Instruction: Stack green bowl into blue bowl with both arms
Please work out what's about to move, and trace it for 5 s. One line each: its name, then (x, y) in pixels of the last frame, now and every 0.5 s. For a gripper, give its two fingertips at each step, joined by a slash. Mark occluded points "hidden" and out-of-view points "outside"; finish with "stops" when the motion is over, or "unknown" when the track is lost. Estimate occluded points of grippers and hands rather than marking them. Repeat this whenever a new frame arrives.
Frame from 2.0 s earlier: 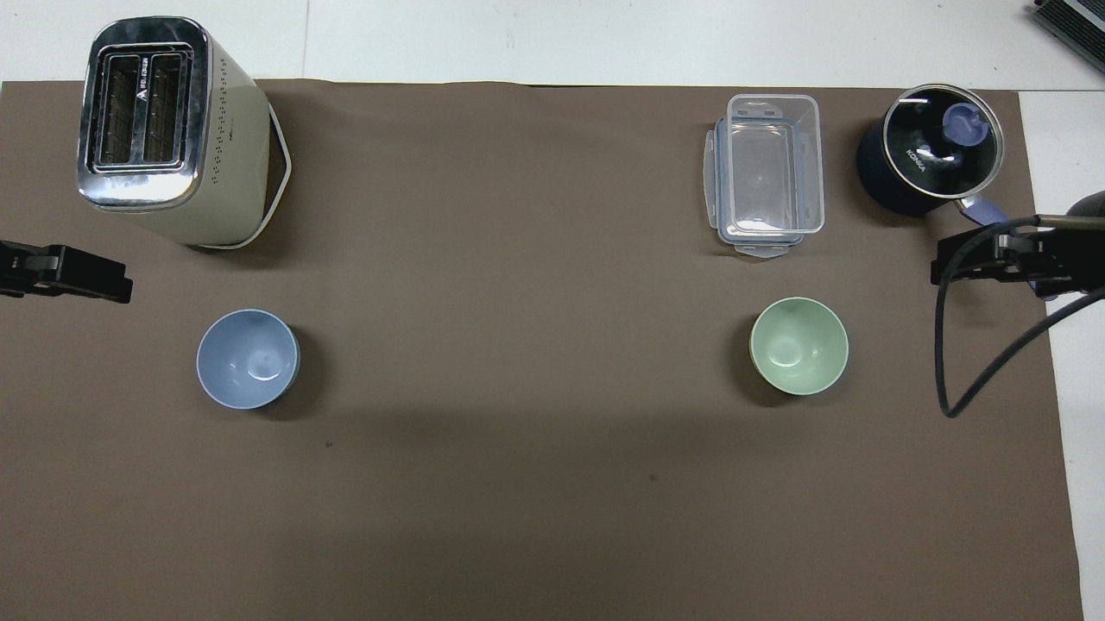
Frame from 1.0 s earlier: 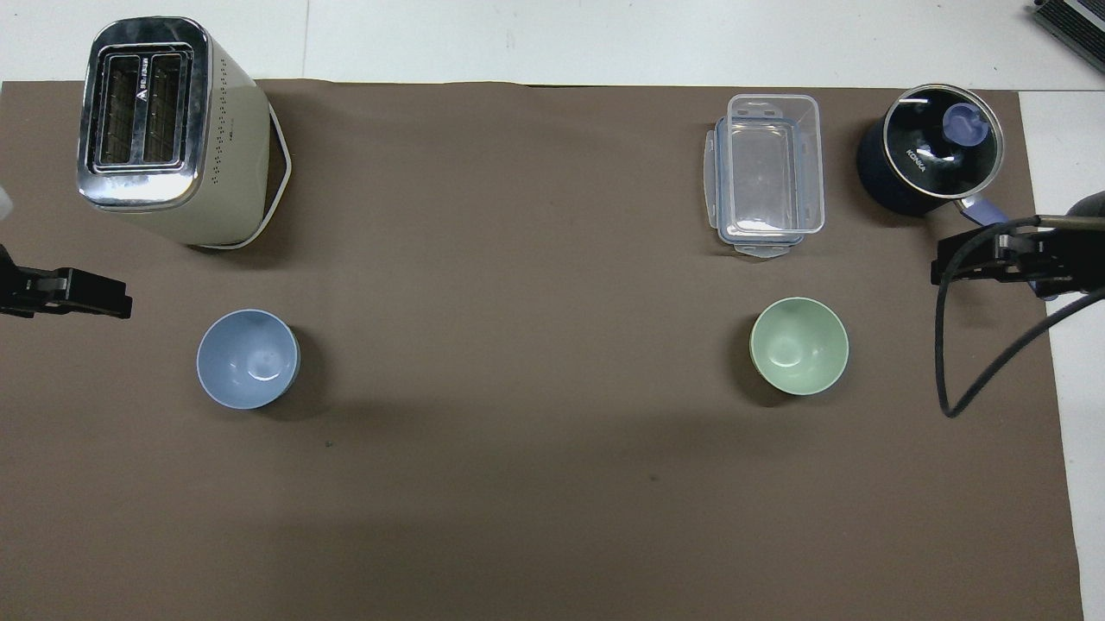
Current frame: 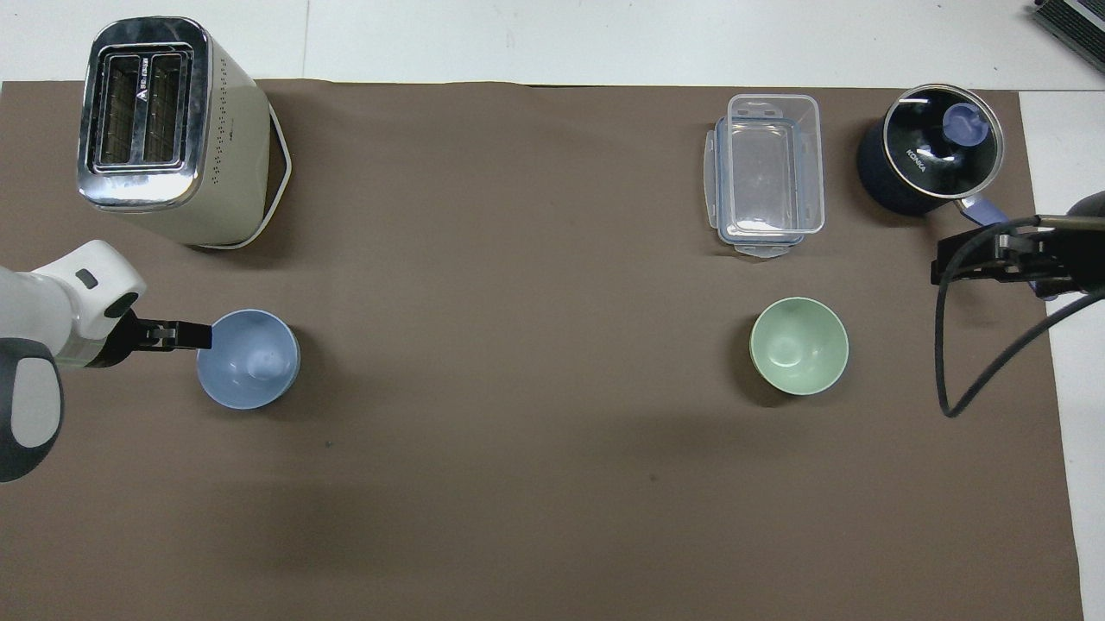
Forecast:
blue bowl: (247, 359) (247, 359) (247, 357) (238, 348) (199, 343) (226, 333) (354, 338) (495, 371) (532, 410) (541, 421) (540, 421)
robot's left gripper: (201, 336)/(131, 338) (233, 351)/(171, 353) (216, 353)/(204, 353) (199, 345)/(195, 345) (142, 341)/(137, 342) (173, 334)/(168, 334) (300, 329)/(296, 330) (453, 364)/(449, 364) (504, 408)/(495, 407) (499, 376)/(441, 379) (372, 299)/(304, 309)
robot's right gripper: (1040, 285)/(941, 273) (1040, 285)/(941, 273) (1040, 285)/(941, 273) (1040, 285)/(941, 273) (1040, 285)/(941, 273) (1040, 285)/(941, 273) (1040, 285)/(941, 273) (1041, 285)/(942, 273) (1019, 274)/(925, 262) (951, 308)/(871, 298) (896, 353)/(830, 342)

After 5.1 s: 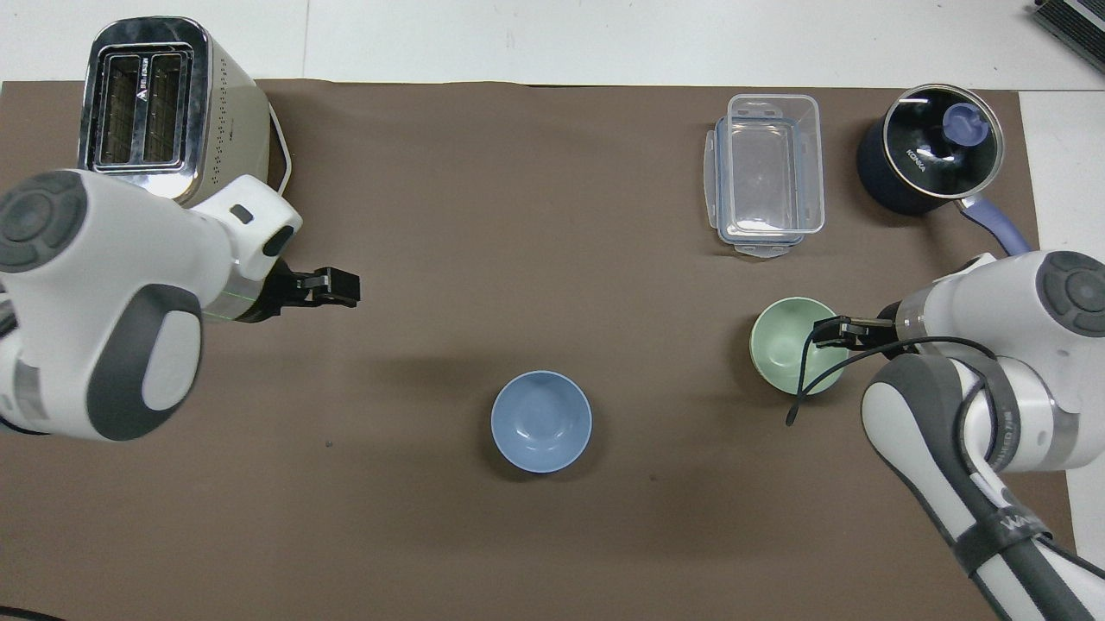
green bowl: (799, 345) (799, 345) (796, 340) (764, 339) (677, 366) (608, 392) (546, 418) stops
robot's left gripper: (326, 289)/(255, 297) (180, 277)/(93, 273) (120, 286)/(28, 283) stops
robot's right gripper: (887, 354)/(823, 345) (870, 353)/(812, 343) (846, 349)/(828, 347) (829, 345)/(825, 345) (722, 368)/(719, 368) (619, 406)/(616, 407) (605, 415)/(602, 416) (594, 418)/(588, 419) (606, 412)/(572, 418) (670, 375)/(602, 379) (833, 314)/(756, 300)

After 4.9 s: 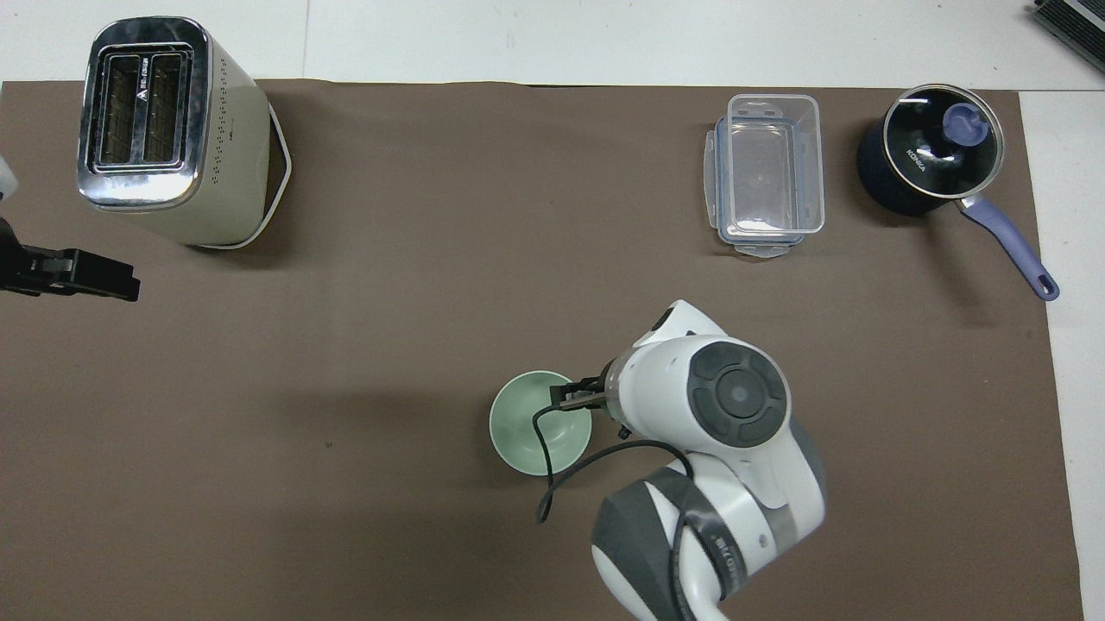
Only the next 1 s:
robot's right gripper: (803, 323)/(729, 311) (977, 292)/(883, 273) (1001, 279)/(903, 261)

